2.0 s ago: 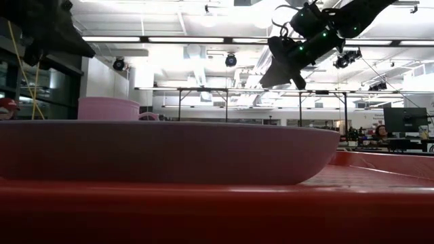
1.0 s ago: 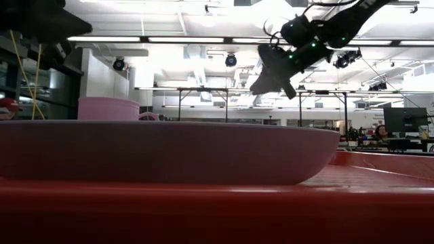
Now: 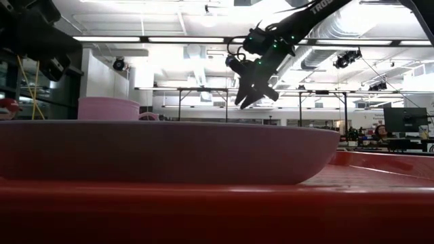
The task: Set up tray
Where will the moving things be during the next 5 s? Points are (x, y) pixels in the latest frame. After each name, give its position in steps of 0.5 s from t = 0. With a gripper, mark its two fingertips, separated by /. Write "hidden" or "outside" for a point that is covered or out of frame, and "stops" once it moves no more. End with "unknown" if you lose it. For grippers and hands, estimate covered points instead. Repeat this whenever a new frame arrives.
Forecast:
pink bowl: hidden hidden hidden hidden hidden hidden hidden hidden hidden (219, 120) (210, 105)
robot's left gripper: (80, 48)/(78, 45) (80, 53)/(78, 50) (79, 53)/(77, 50) (80, 53)/(78, 50) (80, 54)/(78, 51) (79, 57)/(77, 54) (76, 66)/(74, 64) (74, 73)/(72, 71) stops
robot's right gripper: (235, 104)/(240, 107) (232, 108)/(237, 111) (236, 118)/(242, 121) (236, 126)/(242, 128) (236, 136)/(242, 137) (236, 135)/(240, 136) (238, 135)/(238, 135) (237, 135)/(237, 135) (235, 127)/(235, 127) (235, 119)/(235, 119) (225, 105)/(225, 105)

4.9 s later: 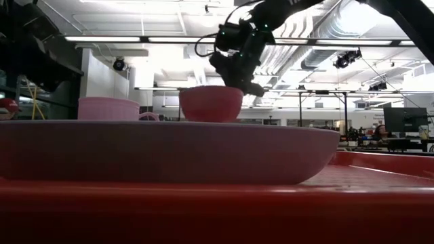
pink bowl: (211, 108) (207, 94) (208, 87) (210, 72) (211, 57) (213, 42) (193, 28) (172, 14) (168, 20) (163, 31) (164, 70)
robot's left gripper: (73, 77)/(71, 75) (75, 64)/(73, 62) (70, 60)/(66, 57) (69, 60)/(65, 57) (66, 59)/(62, 57) (60, 58)/(56, 55) (44, 53)/(39, 50) (29, 49)/(22, 45) (21, 46)/(14, 43) (20, 46)/(13, 42) (11, 43)/(3, 39)
robot's right gripper: (226, 107)/(226, 107) (222, 97)/(222, 97) (223, 93)/(223, 93) (222, 89)/(222, 89) (225, 78)/(225, 78) (228, 66)/(228, 66) (213, 43)/(213, 43) (204, 37)/(204, 37) (205, 41)/(205, 41) (207, 54)/(207, 54) (212, 89)/(212, 89)

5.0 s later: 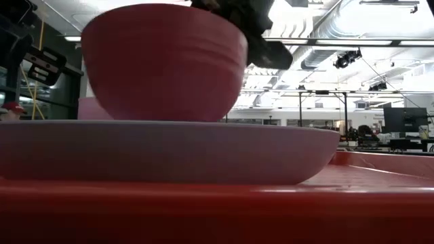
pink bowl: (164, 70) (167, 77) (165, 75) (170, 89) (174, 97) (177, 100) (179, 104) (180, 105) (180, 106) (176, 106) (176, 106)
robot's right gripper: (212, 89)/(212, 89) (217, 93)/(217, 93) (219, 97)/(219, 97) (224, 108)/(224, 108) (224, 108)/(224, 108) (221, 106)/(225, 108) (213, 103)/(222, 107) (206, 102)/(215, 106) (196, 99)/(204, 104) (188, 94)/(197, 100) (184, 92)/(192, 98)

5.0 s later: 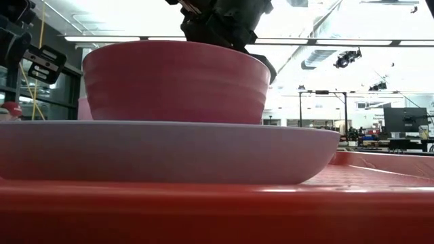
robot's left gripper: (6, 40)/outside (7, 40)/outside (7, 40)/outside outside outside (5, 39)/outside (11, 41)/(6, 35) (11, 41)/(6, 35) (11, 41)/(6, 35) (13, 42)/(8, 36) (20, 42)/(16, 36)
robot's right gripper: (184, 92)/(192, 98) (175, 86)/(183, 92) (180, 91)/(188, 97) (166, 76)/(174, 82) (164, 62)/(170, 68) (179, 63)/(184, 67) (209, 40)/(214, 43) outside outside outside (306, 4)/(308, 9)

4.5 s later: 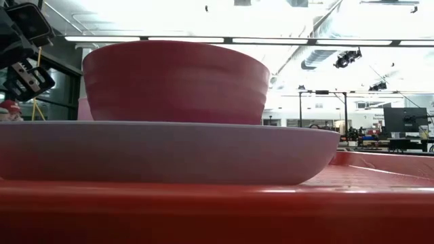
robot's left gripper: (13, 42)/(8, 36) (20, 42)/(16, 36) (48, 33)/(46, 28) (49, 34)/(48, 28) (35, 9)/(34, 3) outside outside outside outside outside outside
robot's right gripper: outside (306, 4)/(308, 9) (312, 26)/(313, 32) (321, 39)/(321, 45) (324, 46)/(323, 51) (322, 57)/(322, 62) (326, 65)/(325, 70) (335, 52)/(334, 58) (337, 55)/(337, 60) stops

